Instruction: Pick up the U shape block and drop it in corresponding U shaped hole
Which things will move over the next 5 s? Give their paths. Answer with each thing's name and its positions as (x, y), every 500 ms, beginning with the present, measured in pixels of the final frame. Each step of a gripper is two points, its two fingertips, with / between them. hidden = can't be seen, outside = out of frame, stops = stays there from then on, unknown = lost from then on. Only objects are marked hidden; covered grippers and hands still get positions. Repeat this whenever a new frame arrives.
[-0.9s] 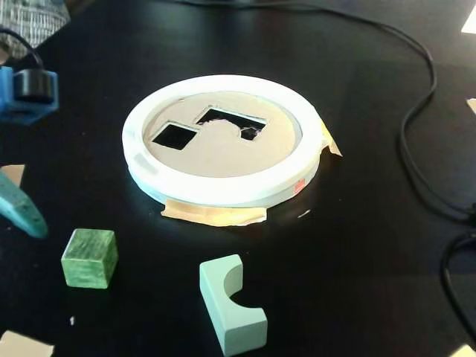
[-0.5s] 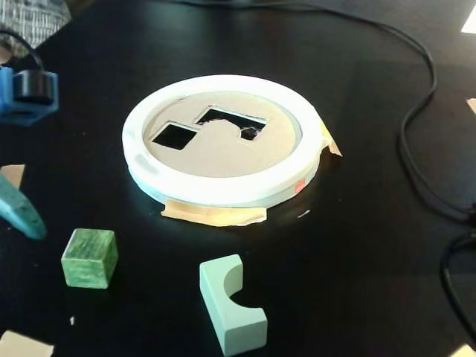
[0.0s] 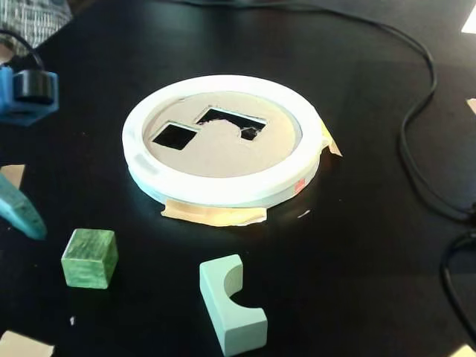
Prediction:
mint green U-shaped block: (231, 306) (231, 306) (231, 306) (231, 306) (231, 306) (231, 306) (231, 306) (231, 306) (219, 303) (207, 301) (187, 267)
gripper: (3, 233)/outside (3, 233)/outside (17, 220)/outside (31, 121)/(24, 201) (165, 106)/(86, 178) (210, 227)/(69, 260) (197, 289)/(54, 298) (205, 274)/(64, 289) (206, 291)/(152, 297) (205, 289)/(205, 289) (211, 282)/(211, 282)

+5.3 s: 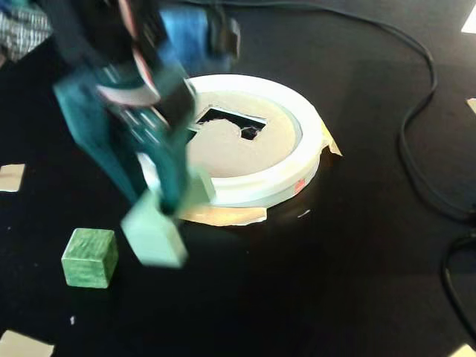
mint green U-shaped block: (167, 217) (184, 69) (239, 43) (237, 71) (234, 93) (232, 110) (230, 120) stops
gripper: (185, 219)/(185, 219) (176, 61)/(176, 61) (256, 39)/(256, 39) (234, 70)/(234, 70) (227, 103)/(227, 103) (235, 125)/(240, 110) (234, 116)/(239, 98) (258, 57)/(247, 44) (163, 110)/(137, 113) (55, 105)/(35, 121) (55, 174)/(38, 187)

